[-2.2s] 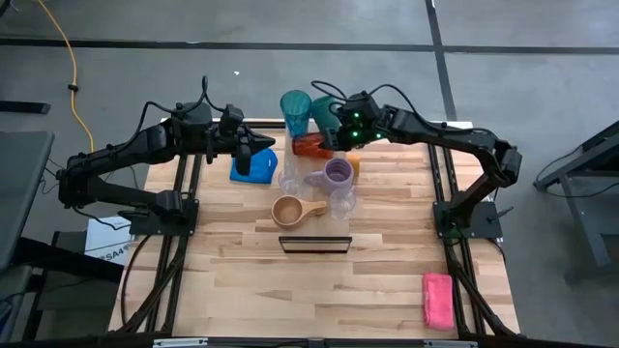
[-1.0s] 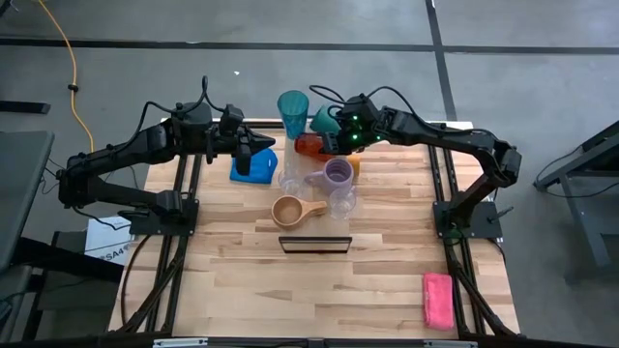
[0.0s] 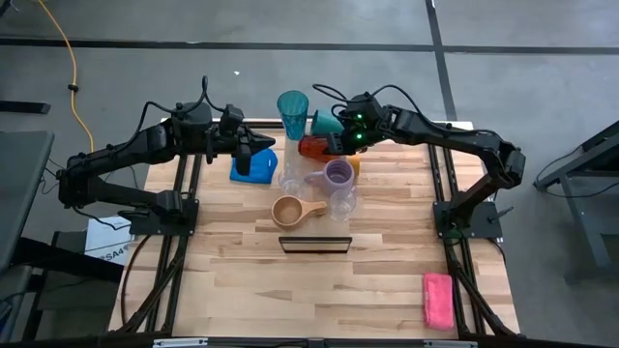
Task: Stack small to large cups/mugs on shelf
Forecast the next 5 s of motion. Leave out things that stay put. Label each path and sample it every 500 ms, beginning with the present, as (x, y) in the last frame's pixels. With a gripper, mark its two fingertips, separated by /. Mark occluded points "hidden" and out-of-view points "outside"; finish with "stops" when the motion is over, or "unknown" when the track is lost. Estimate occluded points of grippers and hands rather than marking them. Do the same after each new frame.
translucent red-orange cup: (318, 148) (318, 147) (318, 147) (318, 145) (325, 139) (359, 149) (398, 186) (421, 207) (425, 210) stops
opaque teal cup: (331, 125) (333, 124) (333, 125) (334, 128) (335, 133) (335, 140) (337, 145) (339, 149) stops
robot's right gripper: (322, 153)/(322, 153) (323, 151)/(323, 151) (323, 153)/(323, 153) (323, 151)/(323, 151) (329, 145)/(329, 145) (385, 159)/(385, 159) (423, 201)/(423, 201) (425, 219)/(425, 219) (431, 217)/(431, 217) stops

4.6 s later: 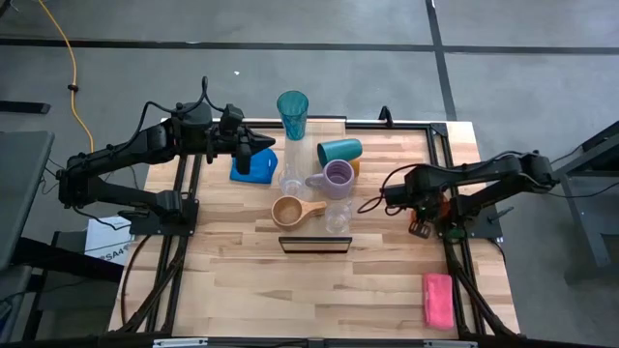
opaque teal cup: (339, 152) (339, 150) (338, 148) (337, 146) (336, 143) stops
robot's left gripper: (275, 141)/(275, 141) (275, 141)/(275, 141) (275, 141)/(275, 141) (275, 141)/(275, 141) (286, 143)/(286, 143) (306, 144)/(312, 145) (313, 146)/(320, 146) (316, 147)/(324, 146) (321, 145)/(329, 144) (324, 145)/(331, 144) (332, 138)/(333, 137)
robot's right gripper: (432, 218)/(432, 218) (430, 222)/(432, 218) (424, 222)/(428, 213) (401, 202)/(405, 192) (373, 157)/(378, 150) (374, 145)/(379, 139) stops

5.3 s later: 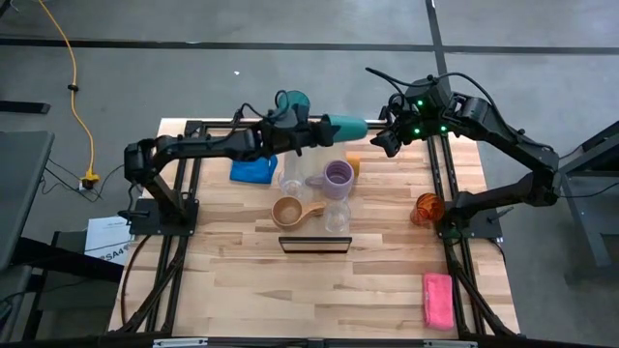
opaque teal cup: (344, 129) (339, 105) (322, 121) (303, 132) (289, 143) (292, 150) stops
robot's left gripper: (339, 127)/(339, 127) (337, 108)/(337, 108) (321, 124)/(321, 124) (300, 140)/(300, 140) (289, 144)/(289, 144) (294, 150)/(294, 150) (296, 152)/(296, 152) (298, 150)/(298, 151) (295, 144)/(299, 152) stops

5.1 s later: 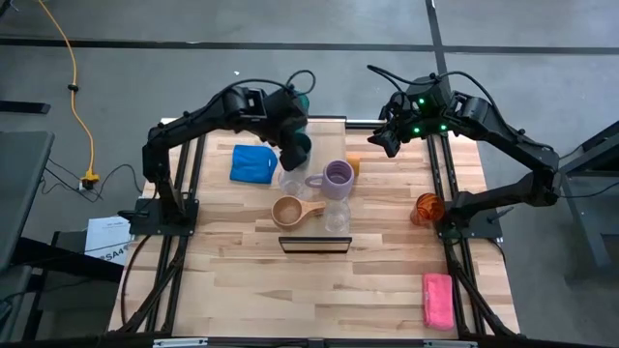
opaque yellow-orange cup: (350, 167) (350, 167) (350, 167) (350, 167) (350, 167) (350, 167) (349, 164) (349, 161) (354, 159) (367, 160) (389, 163)
robot's left gripper: (294, 140)/(300, 152) (300, 125)/(305, 137) (302, 126)/(305, 137) (282, 147)/(281, 156) (271, 145)/(267, 155) (268, 142)/(264, 151) stops
robot's right gripper: (368, 140)/(373, 134) (370, 143)/(375, 137) (377, 153)/(382, 145) (381, 155)/(385, 148) (367, 161)/(373, 161) (355, 161)/(360, 163) (350, 160)/(355, 161) (350, 163)/(354, 163) (351, 162)/(351, 162) (372, 174)/(372, 174) (395, 171)/(395, 171)

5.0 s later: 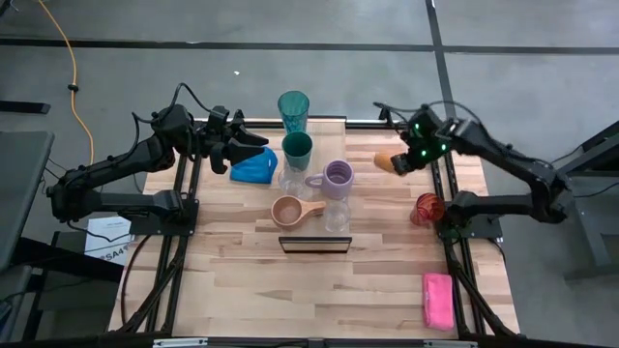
opaque yellow-orange cup: (389, 163) (367, 150) (345, 137) (342, 134) (352, 131) (400, 170) (412, 176) (414, 172) (413, 170) (409, 169) (409, 167)
robot's right gripper: (395, 171)/(395, 171) (381, 142)/(381, 142) (356, 147)/(356, 147) (354, 144)/(354, 144) (361, 142)/(361, 142) (401, 176)/(401, 176) (409, 183)/(409, 183) (410, 178)/(410, 178) (406, 177)/(407, 177) (404, 176)/(412, 172) (404, 166)/(412, 160)

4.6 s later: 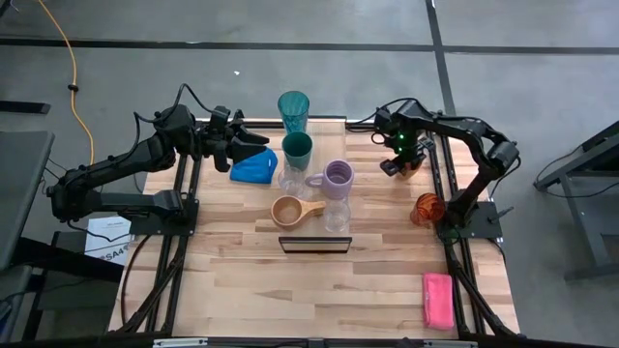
opaque yellow-orange cup: (408, 168) (409, 167) (409, 166) (409, 166) (408, 165) (411, 157) (389, 144) (357, 132) (357, 122) (351, 125) (346, 130)
robot's right gripper: (405, 176)/(413, 171) (406, 163)/(414, 157) (413, 153)/(423, 151) (413, 158)/(423, 155) (412, 159)/(419, 157) (420, 159)/(420, 159) (400, 134)/(400, 134) (365, 129)/(365, 129) (367, 124)/(367, 124) (362, 120)/(362, 120) (352, 125)/(352, 125)

